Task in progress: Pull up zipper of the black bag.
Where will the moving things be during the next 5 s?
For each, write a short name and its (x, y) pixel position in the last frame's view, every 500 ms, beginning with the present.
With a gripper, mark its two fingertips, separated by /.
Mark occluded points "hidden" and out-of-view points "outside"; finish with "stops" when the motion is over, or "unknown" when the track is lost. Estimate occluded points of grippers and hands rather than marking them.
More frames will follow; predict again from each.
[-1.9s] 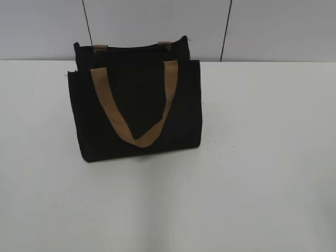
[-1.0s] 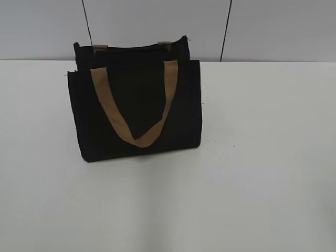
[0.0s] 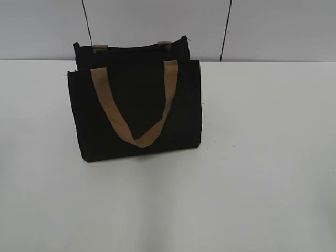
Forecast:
metal zipper pull with ring: hidden hidden hidden hidden hidden hidden hidden (63, 32) (80, 51) stops
robot's left gripper: outside outside (16, 75)/(37, 80) (64, 102)/(76, 110) (96, 109)/(105, 117) (102, 107)/(106, 111) (100, 91)/(100, 91) (71, 35)/(72, 36) (63, 23)/(64, 24) stops

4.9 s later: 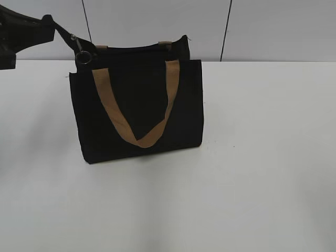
metal zipper pull with ring: (81, 50) (81, 50) (81, 50) (81, 50) (81, 50) (81, 50) (80, 47) (79, 41) (78, 35) (93, 36) (108, 40)
robot's left gripper: (63, 24)/(64, 25) (63, 24)/(64, 25) (63, 24)/(64, 25) (63, 24)/(64, 25) (63, 24)/(64, 25) (63, 24)/(64, 25) (62, 22)/(63, 23) (62, 22)/(63, 23) (62, 22)/(63, 23) (60, 15)/(60, 16) (49, 1)/(50, 2)
robot's right gripper: outside outside (252, 81)/(270, 60) (149, 53)/(166, 34) (92, 58)/(108, 39) (72, 68)/(87, 51) (77, 64)/(84, 56) (80, 57)/(80, 57) (80, 36)/(80, 36) (101, 37)/(101, 37) (119, 42)/(119, 42)

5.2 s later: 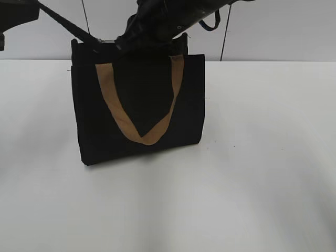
black bag with tan handles: (137, 98) (135, 97) (135, 98) (133, 104) stops
metal zipper pull with ring: (111, 42) (143, 44) (173, 40) (168, 47) (164, 54) stops
robot's left gripper: outside outside (43, 1)/(44, 2) (52, 11)/(54, 14) (19, 14)/(36, 26) outside outside outside outside/(8, 70) outside outside
robot's right gripper: (126, 46)/(126, 46) (157, 45)/(157, 45) (186, 42)/(186, 42) (179, 41)/(188, 38) (176, 51)/(194, 44) (185, 34)/(204, 25) (187, 32)/(206, 22) (227, 59)/(249, 53) (306, 64)/(332, 63) outside outside

